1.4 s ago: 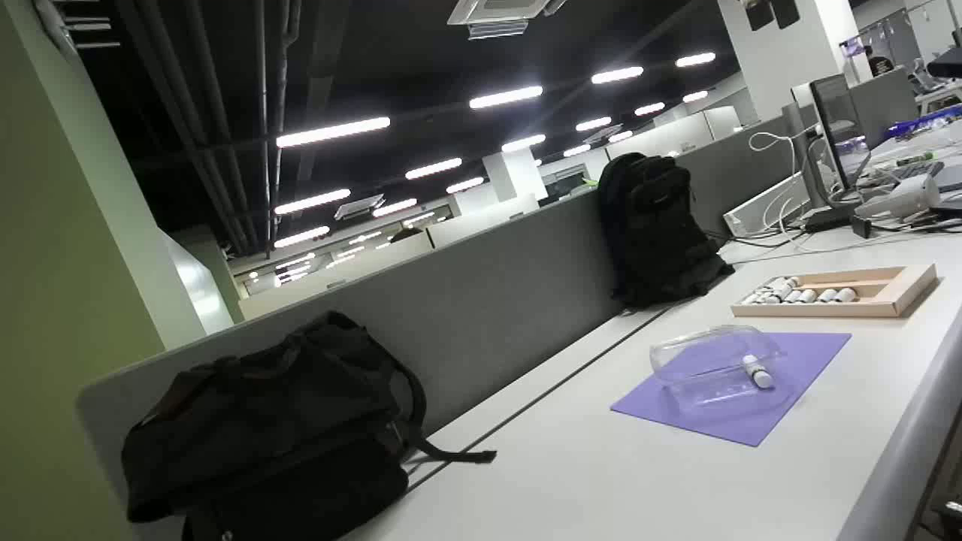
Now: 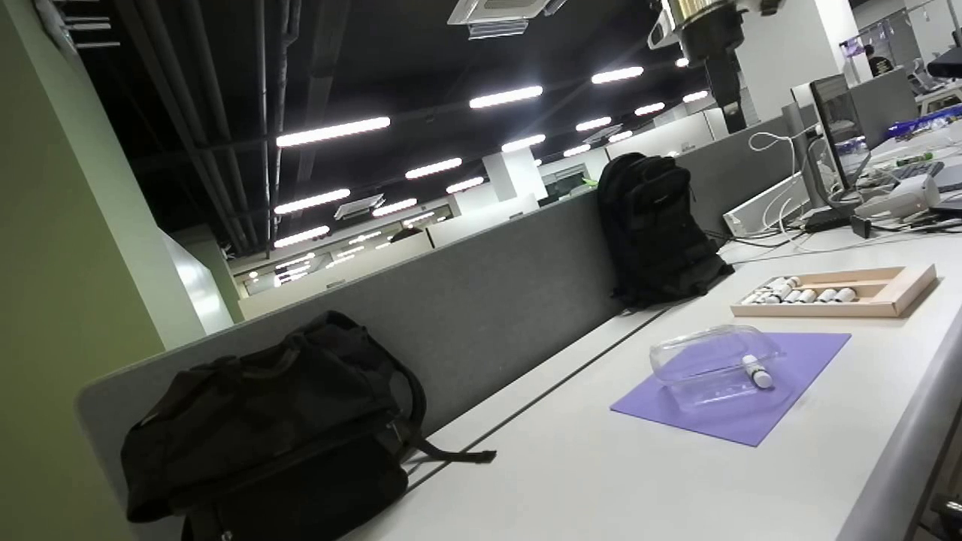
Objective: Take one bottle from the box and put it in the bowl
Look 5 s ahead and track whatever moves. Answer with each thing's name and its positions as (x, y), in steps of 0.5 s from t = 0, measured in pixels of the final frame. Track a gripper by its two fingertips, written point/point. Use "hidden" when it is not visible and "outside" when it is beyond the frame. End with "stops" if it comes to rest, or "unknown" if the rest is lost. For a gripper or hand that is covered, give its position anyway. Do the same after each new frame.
black two-finger gripper: (734, 129)/(740, 131) (739, 158)/(755, 162) (737, 157)/(756, 161) (767, 169)/(805, 168) (789, 171)/(828, 171) (786, 173)/(825, 174) (763, 205)/(801, 207) (741, 240)/(778, 242) (757, 272)/(796, 271) (771, 284)/(801, 283) (776, 287)/(799, 285)

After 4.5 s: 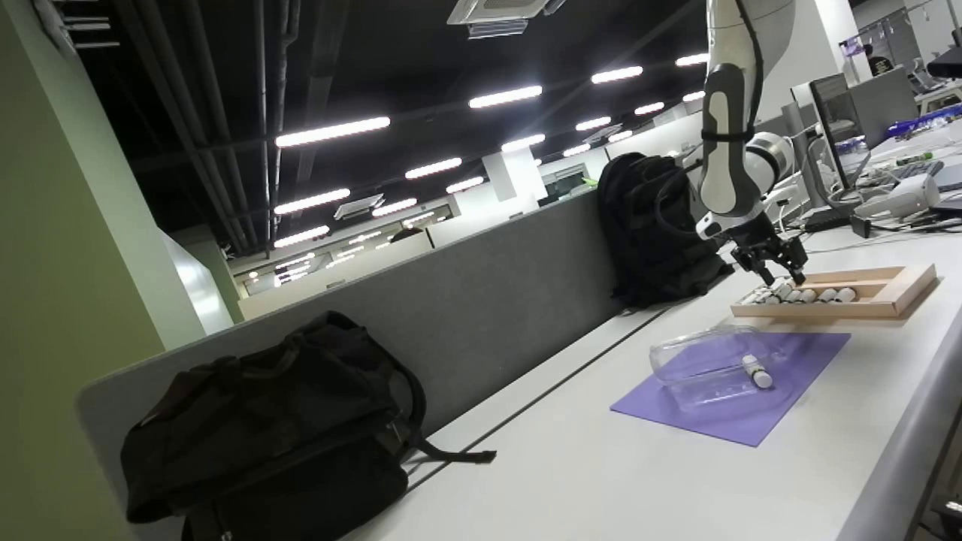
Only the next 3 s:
small white bottle: (785, 289) (786, 290) (788, 292) (782, 288) (748, 262) (706, 286) (686, 332)
black two-finger gripper: (771, 284)/(801, 283) (775, 287)/(800, 285) (780, 289)/(798, 288) (778, 286)/(791, 284) (751, 256)/(763, 253) (708, 286)/(721, 280) (684, 327)/(699, 321)

